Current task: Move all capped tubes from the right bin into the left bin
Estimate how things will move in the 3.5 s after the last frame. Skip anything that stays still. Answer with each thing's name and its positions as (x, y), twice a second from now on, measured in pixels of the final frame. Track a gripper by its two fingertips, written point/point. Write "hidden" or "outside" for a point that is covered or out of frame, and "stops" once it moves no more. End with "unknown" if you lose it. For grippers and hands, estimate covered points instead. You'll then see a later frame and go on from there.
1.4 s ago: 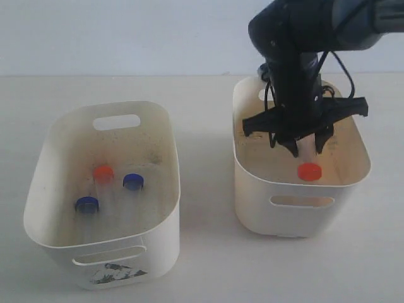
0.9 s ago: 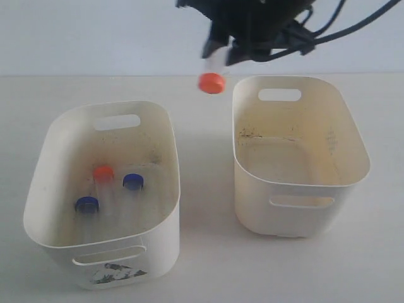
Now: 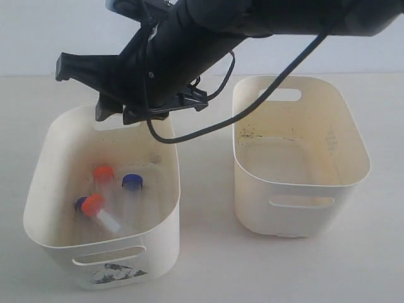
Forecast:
clear tube with orange cap: (105, 218) (114, 195) (132, 181) (144, 177) stops
clear tube with orange cap: (105, 190) (109, 221) (108, 234) stops
clear tube with blue cap: (131, 198) (152, 198) (161, 198) stops
robot's right gripper: (90, 112)/(122, 118) (114, 102)/(115, 102) (135, 108)/(135, 108) (316, 78)/(316, 78) outside outside outside outside

